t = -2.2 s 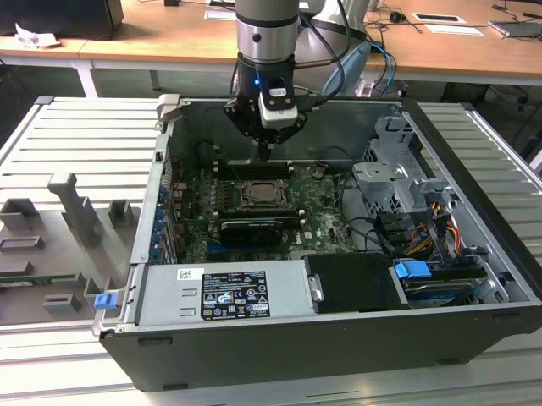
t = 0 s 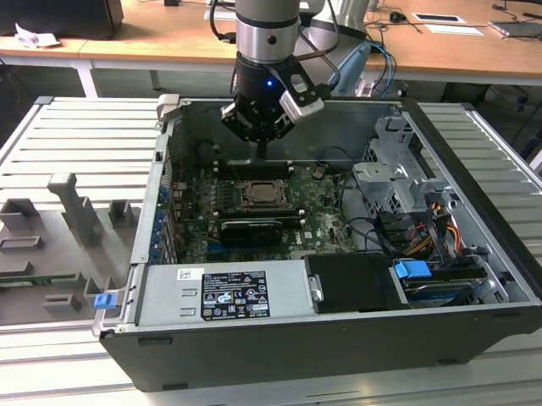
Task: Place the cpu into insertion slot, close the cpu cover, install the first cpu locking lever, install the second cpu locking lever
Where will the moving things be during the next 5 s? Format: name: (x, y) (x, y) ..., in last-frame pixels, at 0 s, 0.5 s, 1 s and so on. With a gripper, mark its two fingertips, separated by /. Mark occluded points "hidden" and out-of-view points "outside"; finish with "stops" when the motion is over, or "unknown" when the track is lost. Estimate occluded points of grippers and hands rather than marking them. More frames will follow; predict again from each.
gripper: (261, 160)/(260, 160) (257, 160)/(257, 160) (255, 161)/(255, 161) (254, 163)/(254, 163) (248, 164)/(248, 164) (247, 166)/(246, 166) (246, 166)/(246, 166) (242, 166)/(242, 166) (229, 168)/(229, 168) (224, 169)/(223, 169) (219, 166)/(219, 166)

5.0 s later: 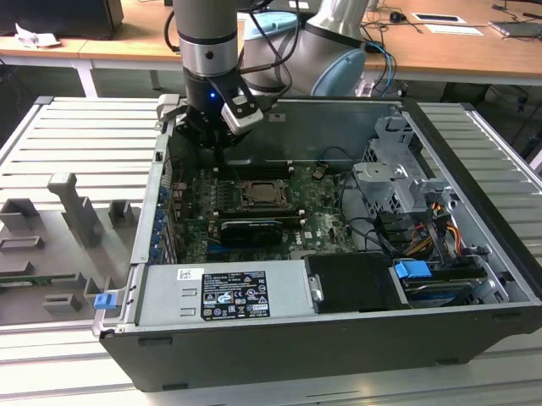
gripper: (219, 166)/(219, 166) (222, 165)/(222, 165) (224, 165)/(224, 165) (225, 165)/(225, 165) (227, 165)/(227, 165) (228, 165)/(228, 165) (229, 165)/(229, 165) (232, 165)/(231, 165) stops

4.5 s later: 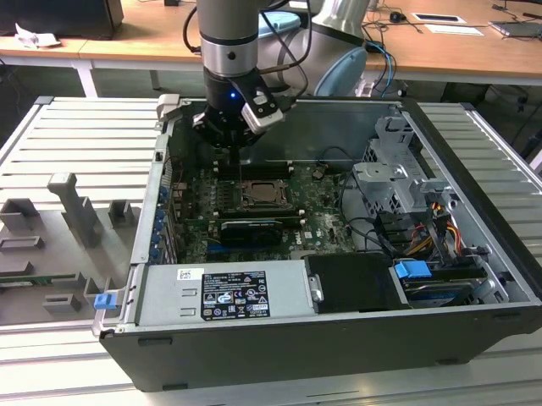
metal CPU locking lever: (240, 166) (240, 165) (241, 165) (245, 166) (257, 172) stops
gripper: (234, 165)/(234, 165) (235, 165)/(235, 165) (237, 165)/(237, 165) (238, 165)/(238, 165) (239, 165)/(239, 165) (240, 165)/(240, 165) (241, 165)/(241, 165) (243, 165)/(242, 165) stops

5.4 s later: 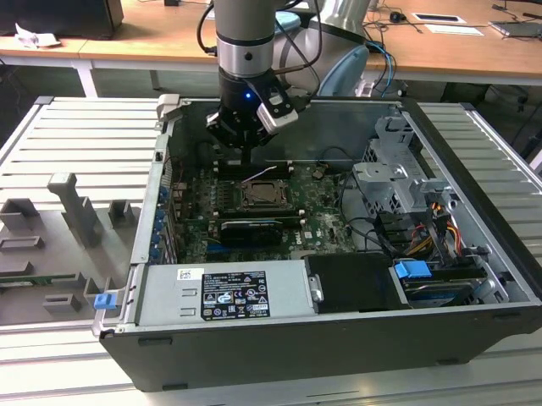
gripper: (246, 165)/(246, 165) (248, 165)/(248, 165) (250, 165)/(249, 165) (251, 165)/(250, 165) (252, 165)/(252, 165) (256, 165)/(256, 165) (258, 165)/(257, 165) (258, 170)/(258, 170) (260, 171)/(260, 171) (261, 171)/(261, 171) (265, 173)/(265, 173)

